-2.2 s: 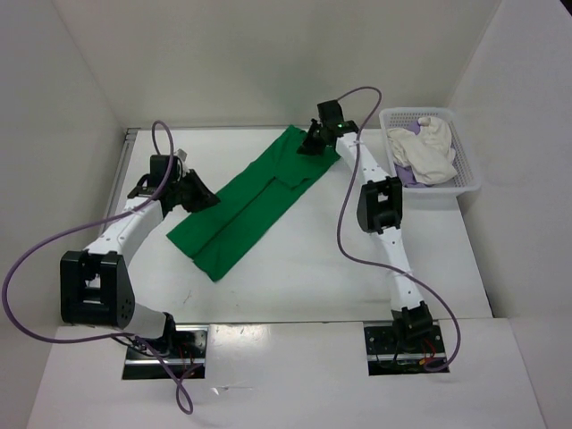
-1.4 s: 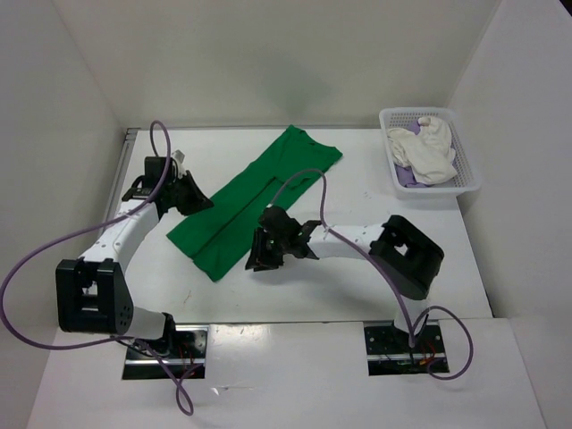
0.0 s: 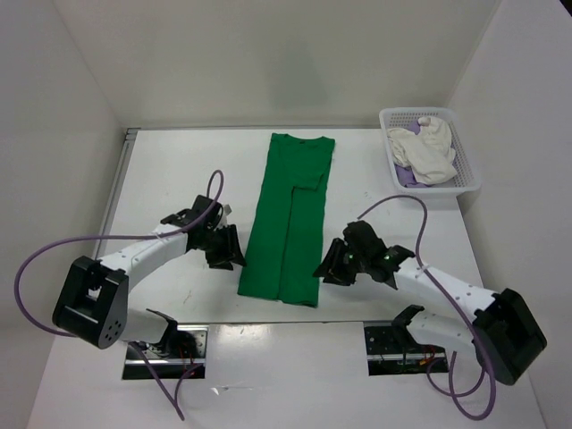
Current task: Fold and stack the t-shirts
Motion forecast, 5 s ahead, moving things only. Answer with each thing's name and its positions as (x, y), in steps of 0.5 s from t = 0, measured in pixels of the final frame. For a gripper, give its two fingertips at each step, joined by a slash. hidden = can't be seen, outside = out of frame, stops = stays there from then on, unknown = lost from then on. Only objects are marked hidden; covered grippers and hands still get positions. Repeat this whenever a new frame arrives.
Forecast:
green t-shirt: (290, 221) (290, 221) (290, 221) (290, 221) (290, 216) (292, 208) (294, 199) (296, 193) stops
robot's left gripper: (234, 267)/(245, 264) (230, 284)/(240, 280) (235, 290)/(242, 287) (236, 291)/(245, 287) (241, 291)/(241, 291) (244, 265)/(244, 265) (259, 202)/(259, 202) (262, 193)/(262, 193) (253, 189)/(261, 183) (273, 202)/(277, 199) (265, 229)/(269, 227)
robot's right gripper: (314, 275)/(323, 280) (319, 297)/(327, 303) (313, 300)/(318, 303) (313, 299)/(318, 303) (314, 299)/(314, 299) (315, 278)/(315, 278) (328, 221)/(328, 221) (334, 204)/(334, 204) (330, 197)/(331, 197) (324, 195)/(324, 195) (300, 233)/(300, 233)

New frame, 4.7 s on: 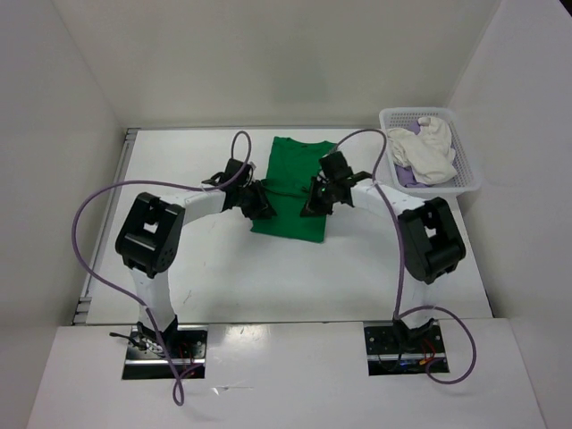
green t-shirt: (296, 189) (288, 200) (280, 218) (280, 220) (280, 222) (282, 226) (287, 223) (289, 211) (290, 203) (285, 206) (280, 227)
robot's left gripper: (271, 216)/(275, 214) (262, 238)/(265, 235) (244, 243)/(251, 238) (234, 280)/(249, 269) (247, 272)/(253, 268) (248, 272)/(248, 272) (244, 239)/(244, 239) (261, 176)/(261, 176) (254, 169)/(263, 160) (273, 214)/(281, 209) (263, 242)/(273, 235)
robot's right gripper: (302, 214)/(302, 214) (297, 240)/(297, 240) (301, 252)/(304, 253) (315, 263)/(324, 267) (315, 267)/(320, 269) (315, 273)/(315, 273) (319, 239)/(319, 239) (327, 185)/(327, 185) (326, 175)/(332, 178) (301, 213)/(301, 213) (305, 232)/(305, 232)

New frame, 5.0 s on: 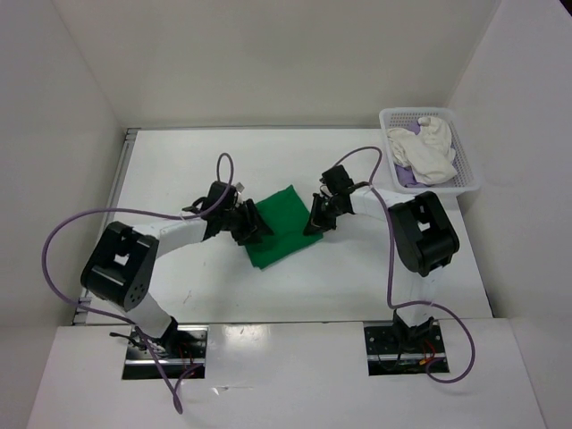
green t-shirt: (280, 227) (276, 227) (273, 225) (276, 225) (264, 205) (158, 168) (136, 162) stops
robot's left gripper: (262, 240)/(273, 233) (243, 219)/(252, 211) (224, 214)/(237, 204) (235, 246)/(250, 234) (258, 200)/(258, 200) (145, 169)/(152, 154) (158, 204)/(168, 182) (255, 229)/(266, 224) (259, 247)/(272, 243) (259, 247)/(272, 243) (260, 242)/(274, 238)
robot's right gripper: (305, 233)/(305, 233) (289, 207)/(289, 207) (284, 206)/(285, 207) (287, 184)/(293, 187) (313, 210)/(319, 213) (320, 218)/(327, 222) (327, 204)/(327, 205) (410, 135)/(413, 137) (410, 159)/(420, 167) (417, 152)/(417, 152) (420, 124)/(429, 131)

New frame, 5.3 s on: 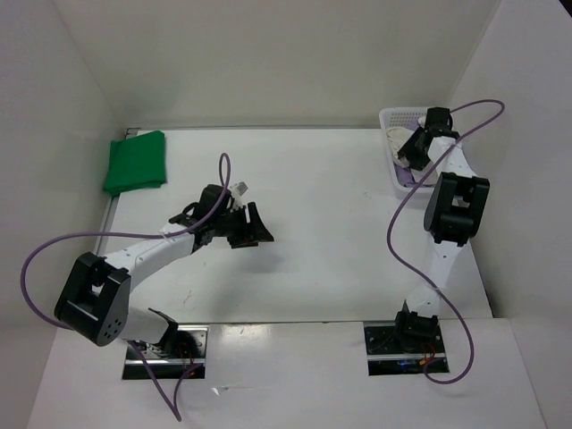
white t-shirt: (425, 150) (424, 143) (413, 133) (332, 178) (286, 233) (285, 238) (289, 225) (288, 214) (288, 214) (288, 214) (297, 205)
robot's left gripper: (259, 243)/(273, 239) (259, 244)/(273, 240) (255, 217)/(268, 211) (206, 190)/(216, 179) (201, 201)/(214, 191) (218, 260)/(235, 251) (227, 236)/(227, 236) (205, 203)/(216, 195) (204, 272)/(213, 262) (213, 265)/(214, 264) (208, 211)/(208, 211)
robot's right gripper: (400, 158)/(409, 165) (407, 155)/(407, 155) (417, 104)/(417, 104) (346, 80)/(346, 80) (327, 191)/(331, 195) (316, 224)/(321, 226) (340, 226)/(347, 230) (345, 231)/(350, 235) (345, 233)/(346, 234) (345, 233)/(351, 238) (344, 247)/(349, 252)

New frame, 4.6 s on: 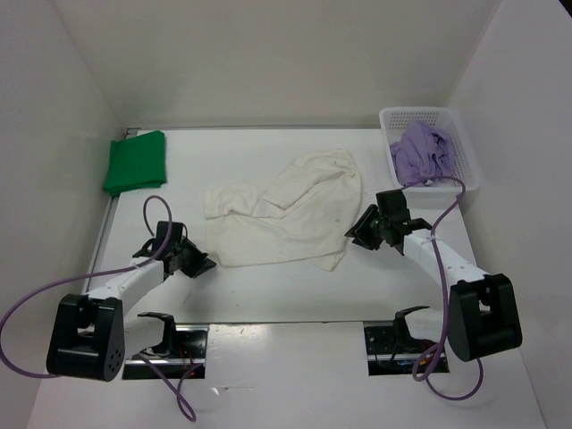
white t-shirt: (288, 214) (299, 203) (294, 196) (277, 187) (280, 174) (272, 183) (268, 206) (268, 209) stops
robot's left gripper: (214, 263)/(214, 263) (205, 200)/(205, 200) (205, 187)/(205, 187) (173, 150)/(173, 150) (174, 174)/(174, 174) (158, 130)/(158, 130) (164, 172)/(164, 172) (171, 213)/(171, 213) (178, 222)/(178, 222) (184, 222)/(184, 222) (184, 222)/(184, 222)
robot's right gripper: (347, 234)/(353, 240) (337, 253)/(343, 258) (333, 242)/(333, 242) (312, 166)/(312, 166) (369, 182)/(369, 182) (308, 196)/(308, 196) (327, 276)/(335, 275) (314, 246)/(316, 246) (334, 245)/(339, 247) stops

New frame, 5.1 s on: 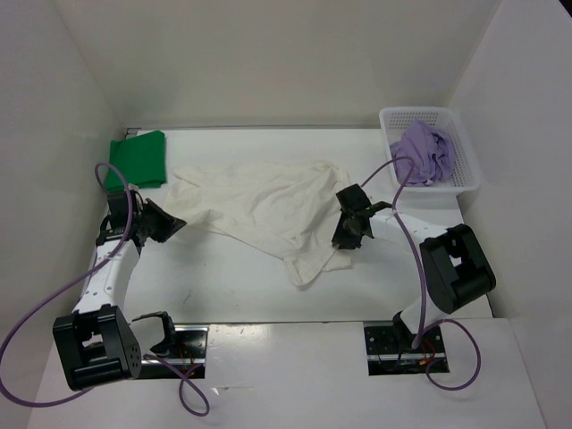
white t-shirt: (269, 212) (270, 191) (271, 170) (301, 155) (268, 178) (267, 146) (280, 138) (280, 184) (275, 187) (275, 181) (273, 174)
robot's left gripper: (184, 222)/(184, 222) (184, 221)/(184, 221) (174, 163)/(174, 163) (116, 75)/(116, 75) (150, 115)/(150, 115) (120, 51)/(120, 51) (151, 139)/(151, 139) (165, 219)/(165, 219) (165, 225)/(165, 225) (166, 213)/(166, 213) (168, 200)/(168, 200)
robot's right gripper: (335, 244)/(339, 246) (334, 242)/(334, 242) (353, 158)/(353, 158) (463, 69)/(463, 69) (363, 81)/(363, 81) (396, 14)/(396, 14) (373, 149)/(373, 149) (367, 237)/(367, 237) (366, 225)/(366, 225) (366, 174)/(366, 174) (360, 147)/(360, 147)

